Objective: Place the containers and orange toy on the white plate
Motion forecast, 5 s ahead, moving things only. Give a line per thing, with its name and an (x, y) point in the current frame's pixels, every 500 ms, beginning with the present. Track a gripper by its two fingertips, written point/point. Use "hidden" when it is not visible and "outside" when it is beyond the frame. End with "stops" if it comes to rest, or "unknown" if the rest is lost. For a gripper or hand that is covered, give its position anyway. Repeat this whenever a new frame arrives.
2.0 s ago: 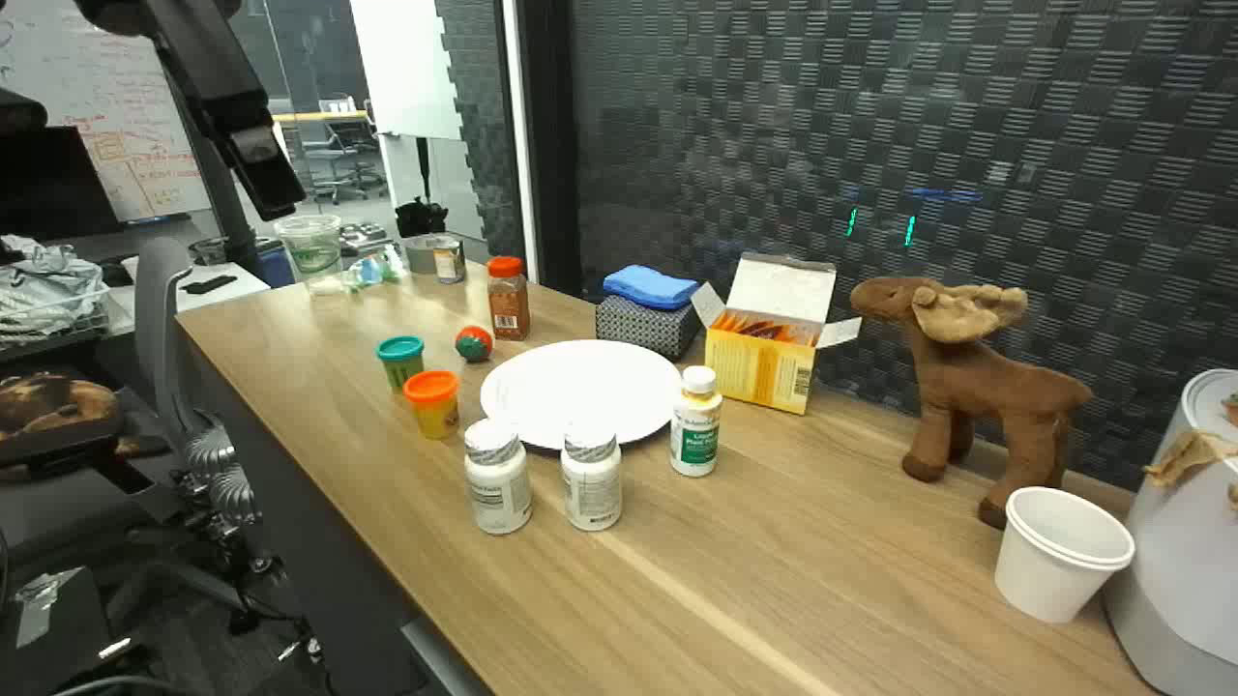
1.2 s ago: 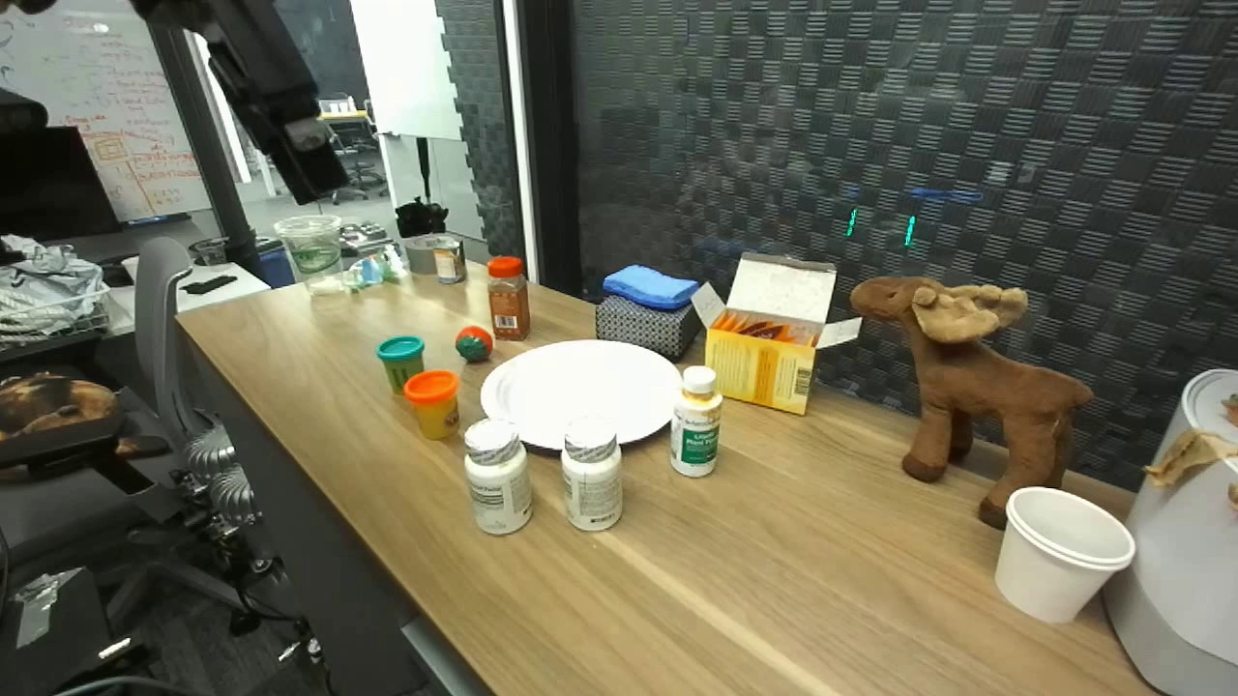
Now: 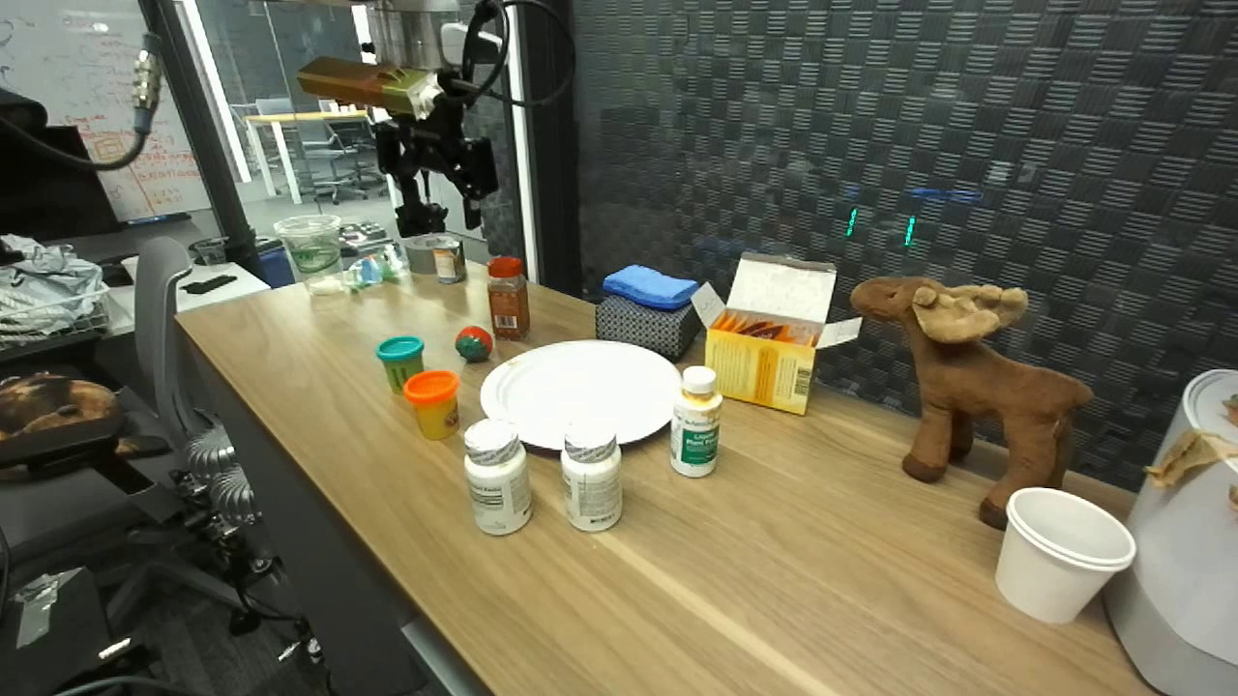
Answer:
spice bottle with red cap: (507, 298) (507, 298) (507, 298) (512, 293) (528, 279) (544, 266) (575, 307) (601, 336) (614, 344) stops
gripper: (474, 227)/(417, 213) (502, 252)/(445, 245) (525, 261)/(469, 257) (520, 266)/(485, 264) (529, 267)/(501, 266) (552, 229)/(524, 229) (582, 264)/(556, 262) (615, 302)/(593, 294) (614, 290)/(581, 276) (532, 245)/(497, 235) (511, 328)/(473, 317)

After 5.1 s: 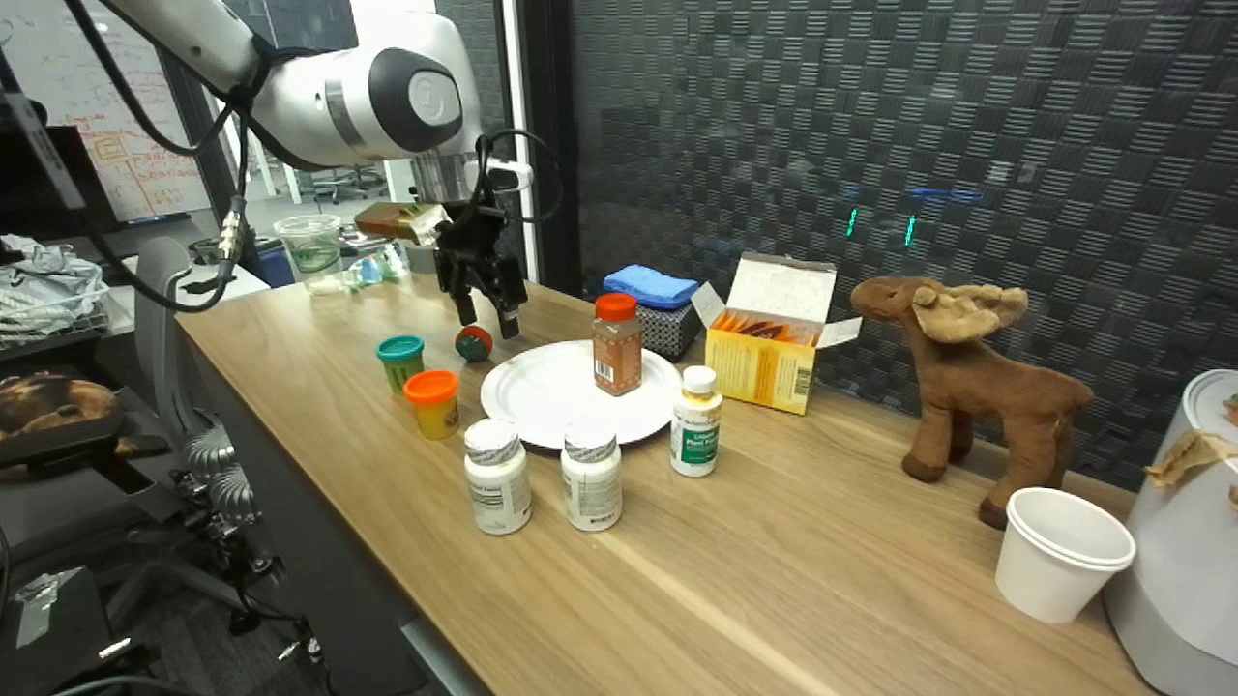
orange plush fruit with green leaves: (474, 344) (474, 344) (490, 343) (521, 341) (551, 338) (558, 352) (565, 362) stops
gripper: (511, 335)/(471, 323) (506, 341)/(468, 332) (491, 351)/(468, 346) (534, 309)/(512, 305) (572, 347)/(550, 342) (577, 361)/(557, 355) (593, 313)/(558, 299) (517, 258)/(486, 248) (422, 309)/(400, 292) (409, 347)/(389, 324) (407, 359)/(384, 331)

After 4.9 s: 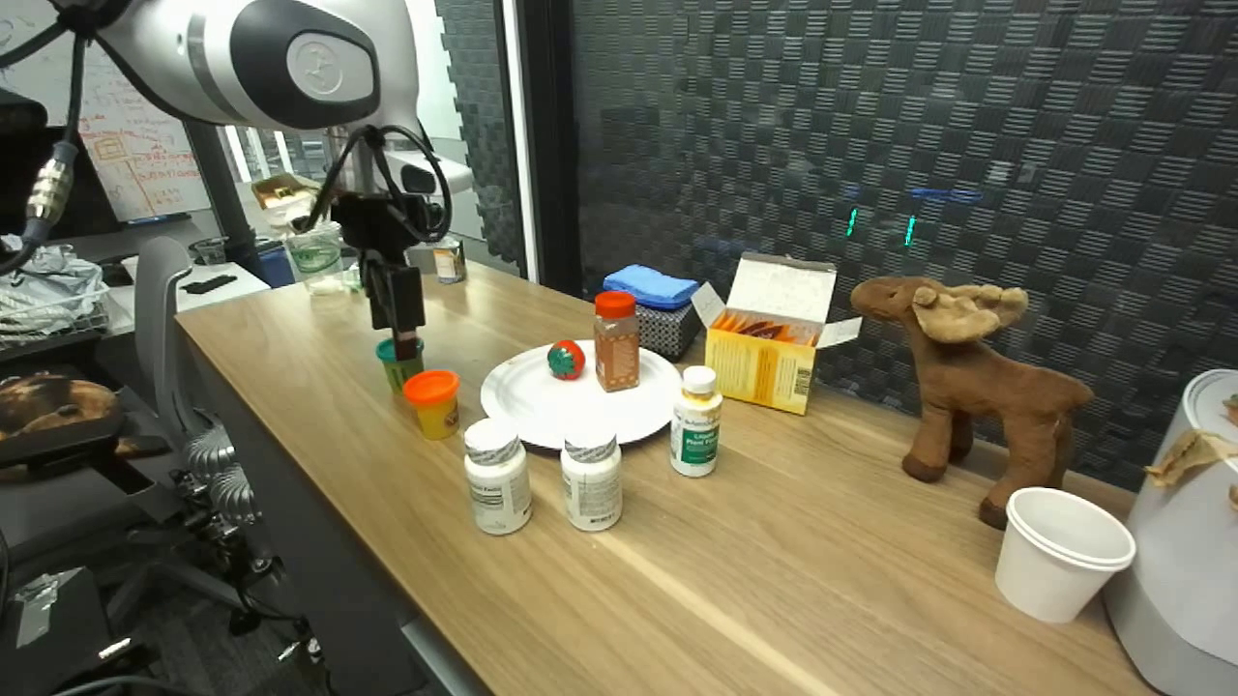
play dough tub with teal lid: (402, 363) (404, 362) (415, 355) (479, 316) (522, 351) (533, 367) stops
gripper: (407, 357)/(384, 329) (406, 374)/(385, 351) (412, 371)/(397, 356) (486, 325)/(469, 316) (539, 366)/(523, 354) (536, 382)/(521, 366) (534, 375)/(519, 360) (542, 362)/(516, 339) (519, 316)/(498, 293) (459, 351)/(446, 322) (443, 384)/(434, 351)

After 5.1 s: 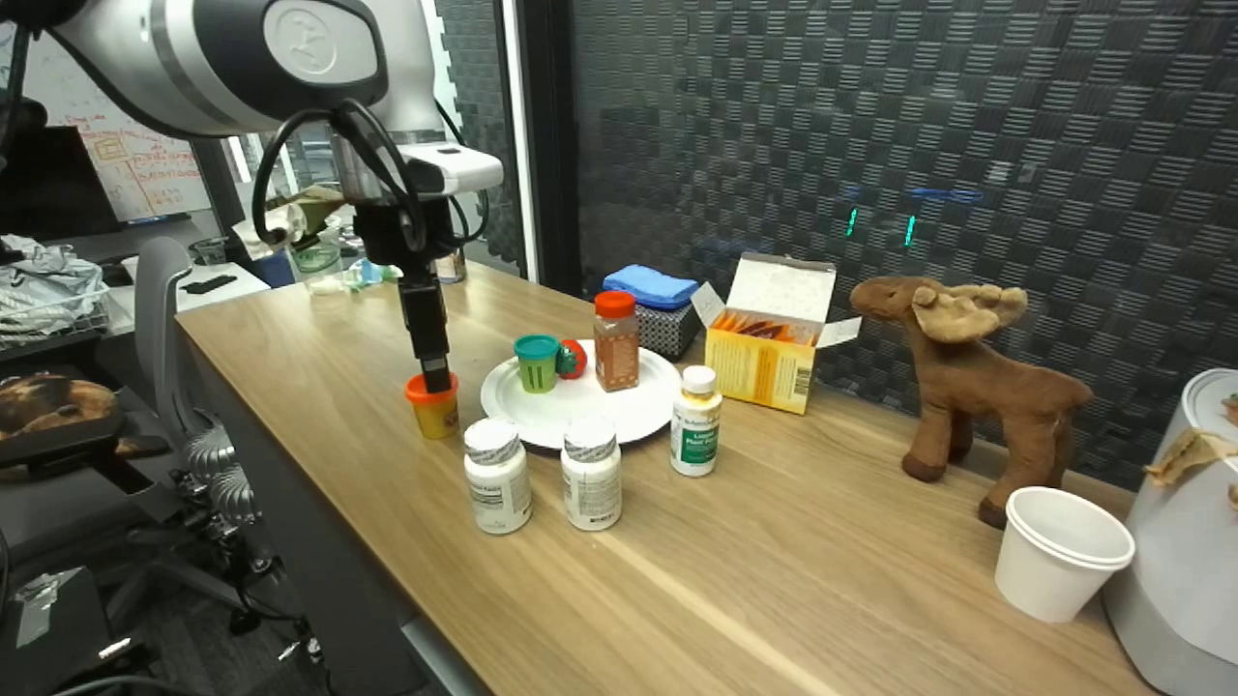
yellow tub with orange lid: (433, 404) (433, 404) (433, 404) (434, 403) (450, 380) (515, 351) (580, 362) (606, 371) (607, 377) stops
gripper: (441, 389)/(433, 355) (431, 399)/(423, 359) (433, 419)/(423, 377) (438, 420)/(431, 390) (448, 385)/(442, 362) (520, 361)/(511, 337) (588, 373)/(573, 350) (617, 379)/(596, 358) (625, 381)/(593, 356) (635, 364)/(590, 332) (567, 306)/(541, 279)

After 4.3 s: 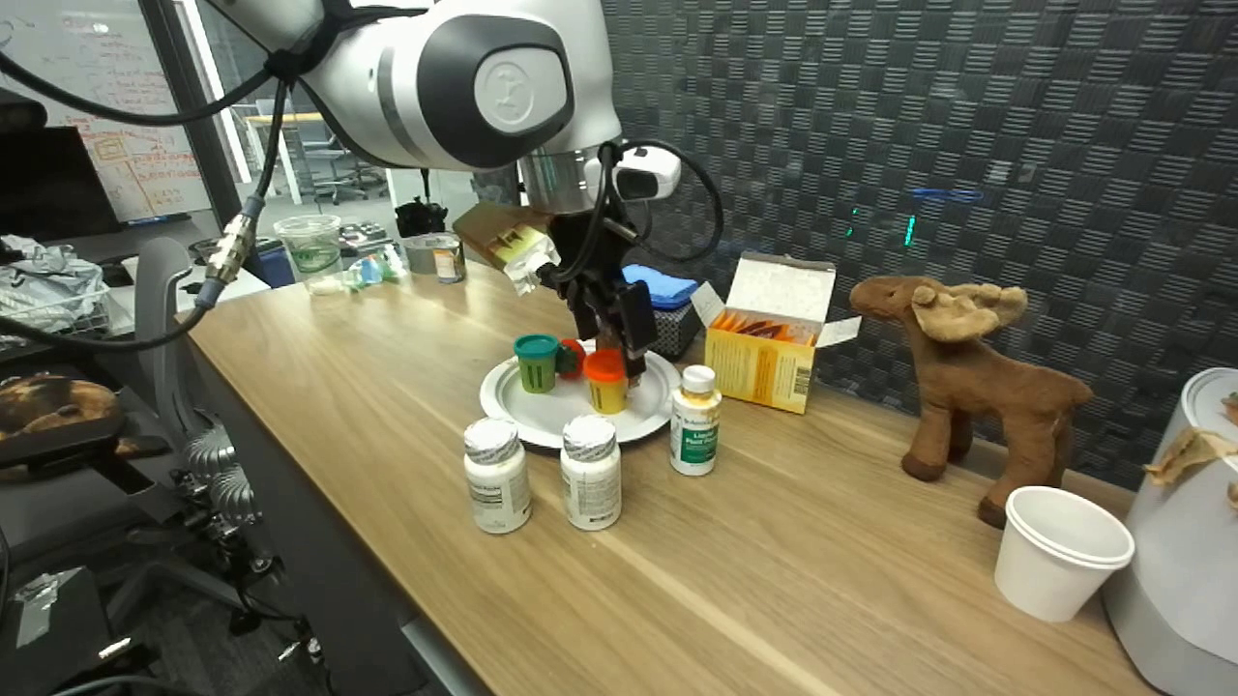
white pill bottle: (497, 478) (497, 478) (497, 478) (497, 478) (497, 478) (497, 478) (495, 478) (493, 479) (487, 400) (536, 353) (550, 357)
gripper: (634, 373)/(590, 341) (606, 322)/(569, 296) (477, 320)/(483, 284) (443, 405)/(476, 349) (440, 447)/(476, 376) (453, 498)/(491, 419) (472, 492)/(502, 423) (486, 475)/(500, 439) (483, 385)/(487, 361) (536, 327)/(530, 313) (565, 364)/(557, 347)

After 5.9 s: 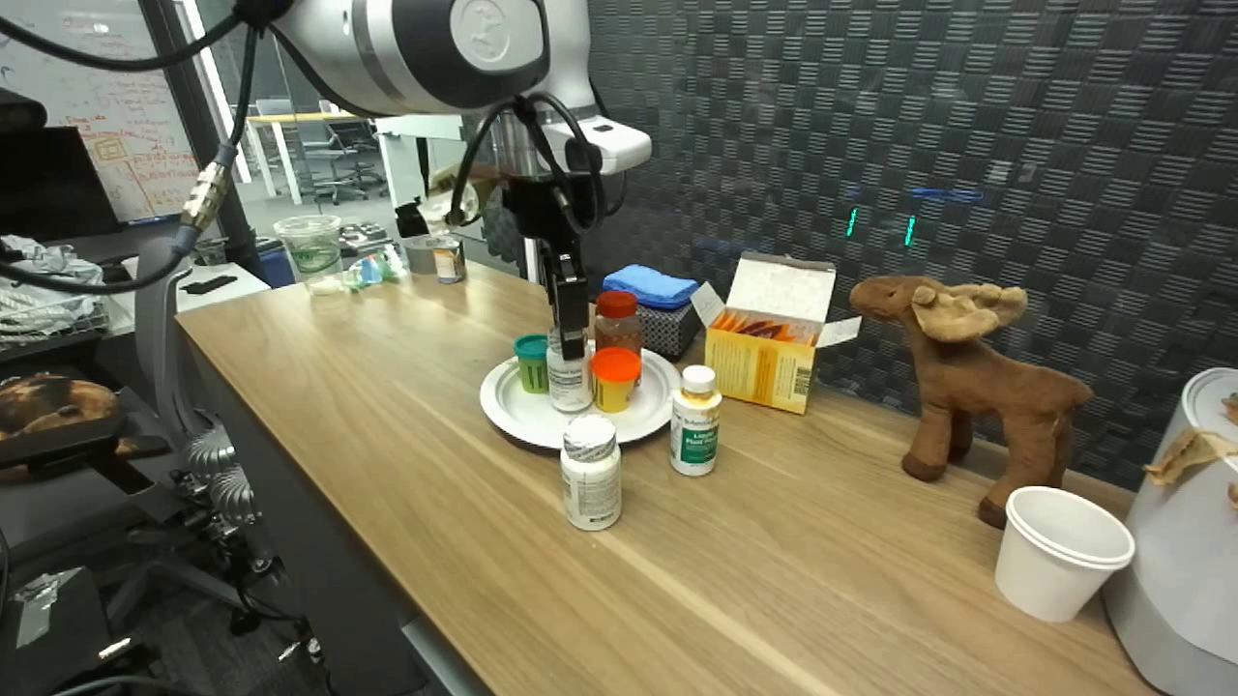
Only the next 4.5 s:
white pill bottle: (592, 474) (592, 474) (592, 474) (592, 474) (592, 474) (592, 474) (592, 474) (599, 452) (589, 413) (540, 352)
gripper: (574, 358)/(567, 340) (582, 356)/(572, 333) (585, 315)/(565, 284) (586, 352)/(565, 310) (619, 432)/(596, 369) (601, 460)/(580, 390) (592, 487)/(574, 424) (602, 482)/(588, 445) (595, 395)/(578, 368) (534, 356)/(517, 337)

